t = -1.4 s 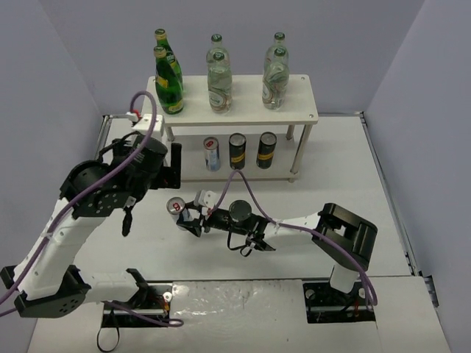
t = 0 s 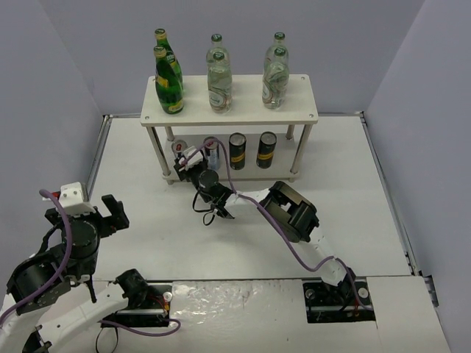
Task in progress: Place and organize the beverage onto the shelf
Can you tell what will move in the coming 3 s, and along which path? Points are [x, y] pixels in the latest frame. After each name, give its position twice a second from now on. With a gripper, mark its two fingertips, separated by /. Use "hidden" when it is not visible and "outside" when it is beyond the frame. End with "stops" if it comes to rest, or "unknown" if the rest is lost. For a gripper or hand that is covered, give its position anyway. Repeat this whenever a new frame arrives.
left gripper: [107, 196]/[52, 211] [109, 196]/[53, 210] [111, 195]/[55, 208] [117, 192]/[60, 205] [109, 178]/[57, 202] [96, 189]/[39, 212] [91, 195]/[29, 217]
right gripper: [175, 163]/[190, 154] [174, 161]/[203, 150] [175, 166]/[209, 151] [182, 180]/[218, 163] [218, 175]/[264, 166] [288, 188]/[337, 174] [335, 197]/[386, 178]

